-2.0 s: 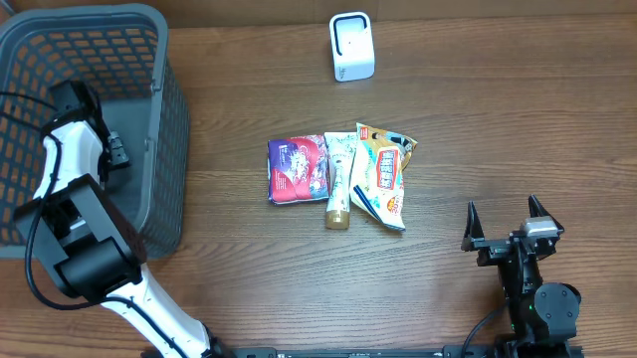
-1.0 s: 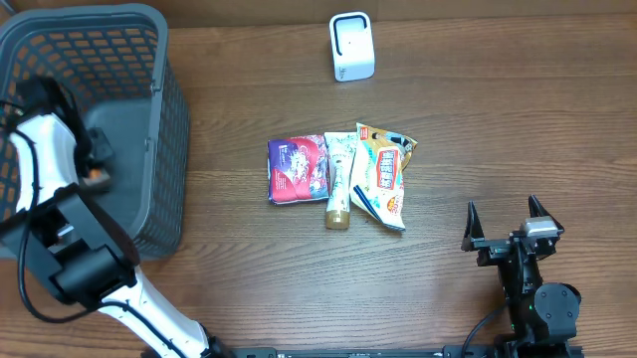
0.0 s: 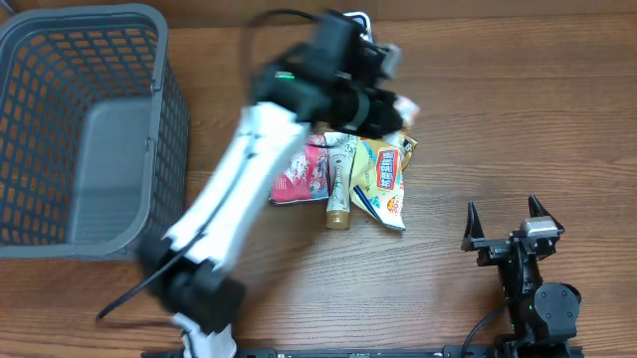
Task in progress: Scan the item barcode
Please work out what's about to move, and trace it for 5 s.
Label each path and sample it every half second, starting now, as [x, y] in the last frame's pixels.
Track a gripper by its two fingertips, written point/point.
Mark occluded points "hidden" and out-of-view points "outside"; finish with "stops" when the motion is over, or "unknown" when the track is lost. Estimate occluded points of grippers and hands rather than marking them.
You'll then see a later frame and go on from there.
small orange tissue packet: [401, 115] [414, 156] [427, 197] stops
robot's left gripper: [400, 125]/[401, 126] [427, 183]/[431, 184] [400, 163]/[422, 168] [289, 86]/[321, 82] [173, 70]/[236, 55] [22, 155]/[74, 109] [61, 145]/[110, 107] [172, 138]/[233, 133] [214, 190]/[271, 182] [197, 155]/[198, 155] [166, 152]/[166, 151]

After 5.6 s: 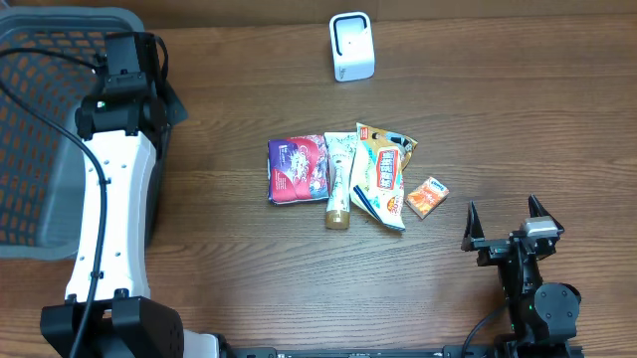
grey plastic basket: [70, 133] [59, 132] [52, 131] stops
robot's left gripper: [149, 112]/[149, 112] [129, 109]/[129, 108] [123, 114]/[125, 114] [206, 160]/[254, 141] [214, 174]/[266, 163] stops
robot's right gripper: [471, 203]/[527, 197] [471, 203]/[527, 197] [471, 203]/[527, 197] [471, 203]/[527, 197] [471, 203]/[527, 197] [449, 212]/[501, 193] [429, 257]/[466, 207] [428, 186]/[459, 155] [416, 188]/[406, 151] [410, 159]/[412, 132] [430, 149]/[470, 167]

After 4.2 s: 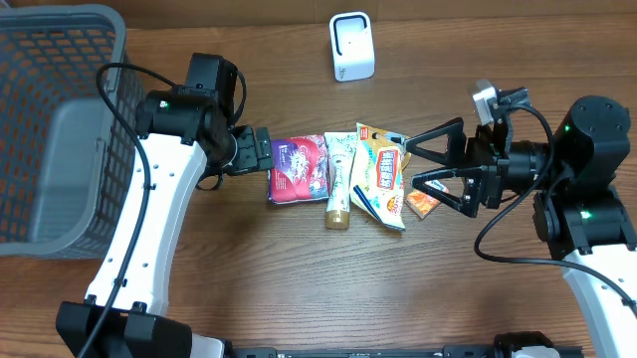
robot's right gripper: [413, 181]/[407, 145] [404, 140]/[425, 139] [445, 136]/[488, 155] [418, 147]/[450, 164] [419, 135]/[452, 149] [419, 125]/[454, 146] [449, 136]/[494, 162] [427, 133]/[469, 148] [359, 178]/[405, 168] [355, 210]/[395, 191] [349, 206]/[386, 187]

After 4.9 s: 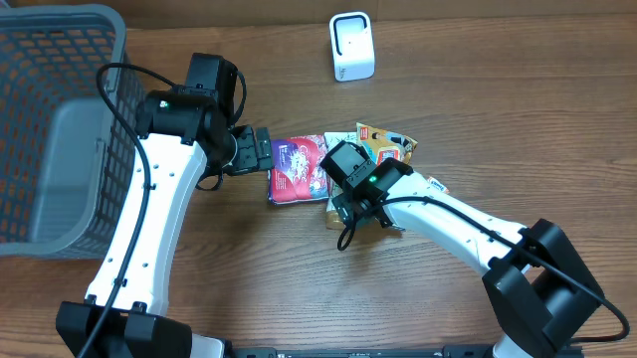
small orange tissue packet: [427, 197] [427, 197] [427, 197] [427, 197] [427, 197] [427, 197] [429, 199] [406, 220] [398, 227] [398, 227] [394, 235]
yellow snack bag: [382, 174] [381, 163] [379, 151] [384, 144] [414, 152] [438, 159] [438, 159] [435, 164] [440, 160] [414, 168] [404, 181]
robot's right gripper: [353, 210]/[390, 191] [367, 205]/[378, 199] [364, 155]/[364, 155] [395, 137]/[395, 138] [477, 153]/[502, 167] [450, 159]/[466, 164] [430, 189]/[436, 191] [395, 220]/[402, 222] [446, 131]/[448, 132] [411, 163]/[412, 163] [402, 155]/[402, 155]

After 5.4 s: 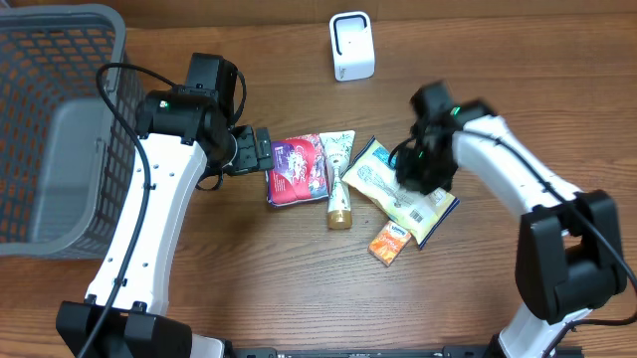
yellow snack bag: [400, 192] [407, 176] [409, 172] [406, 171] [405, 170] [407, 169] stops
robot's right gripper: [400, 190]/[405, 191] [421, 160]/[422, 161] [401, 140]/[401, 140] [379, 162]/[379, 162] [413, 137]/[413, 137] [387, 185]/[387, 185] [405, 139]/[405, 139] [431, 184]/[431, 184] [424, 164]/[433, 168] [384, 160]/[408, 165] [387, 127]/[430, 124]

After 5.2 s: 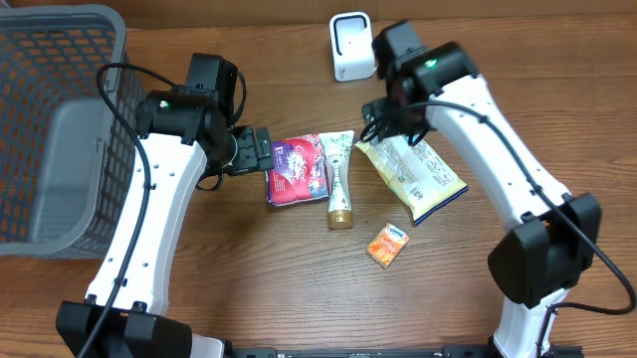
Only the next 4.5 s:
yellow snack bag: [411, 166] [410, 167] [408, 166] [398, 157] [389, 153] [427, 162] [456, 163] [450, 170] [443, 178] [439, 182]
robot's right gripper: [376, 134]/[419, 125] [375, 171]/[414, 155] [379, 168]/[407, 157] [395, 150]/[397, 149] [370, 128]/[370, 129] [440, 144]/[448, 149] [425, 131]/[425, 131] [367, 121]/[367, 121] [405, 158]/[420, 166] [443, 132]/[492, 146]

